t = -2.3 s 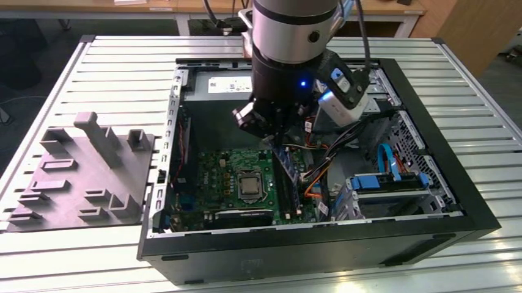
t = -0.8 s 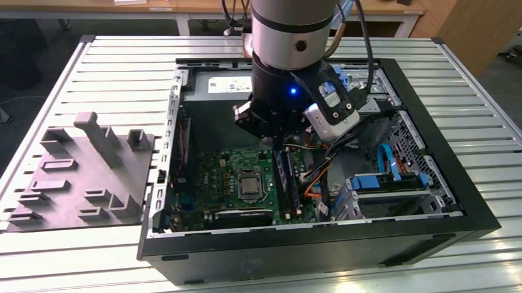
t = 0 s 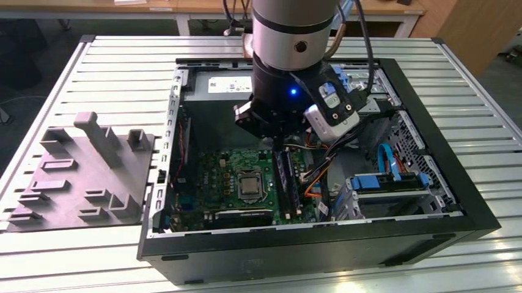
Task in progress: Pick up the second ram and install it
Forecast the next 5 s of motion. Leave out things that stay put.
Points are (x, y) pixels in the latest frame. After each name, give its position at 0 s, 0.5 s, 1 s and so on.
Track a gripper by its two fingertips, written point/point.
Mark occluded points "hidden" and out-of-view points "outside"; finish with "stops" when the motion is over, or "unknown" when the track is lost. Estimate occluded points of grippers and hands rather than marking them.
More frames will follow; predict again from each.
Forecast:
RAM stick: (283, 165) (284, 167) (285, 168) (286, 170) (287, 171) (289, 173) (290, 174) (290, 176) stops
gripper: (279, 151)/(278, 151) (280, 152)/(279, 152) (280, 155)/(280, 155) (281, 156)/(280, 156) (283, 158)/(282, 158) (286, 159)/(285, 159) (287, 161)/(286, 161) (288, 162)/(287, 163) (288, 164)/(287, 164) stops

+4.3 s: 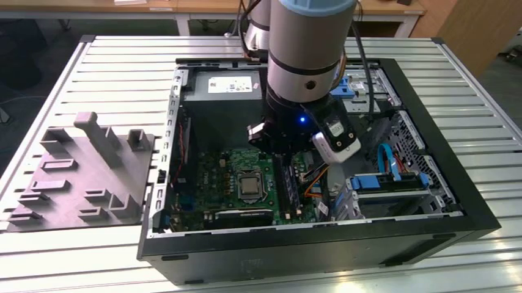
gripper: (288, 165)/(287, 165) (288, 167)/(287, 167) (287, 169)/(287, 169) (287, 170)/(286, 171) (287, 172)/(286, 172) stops

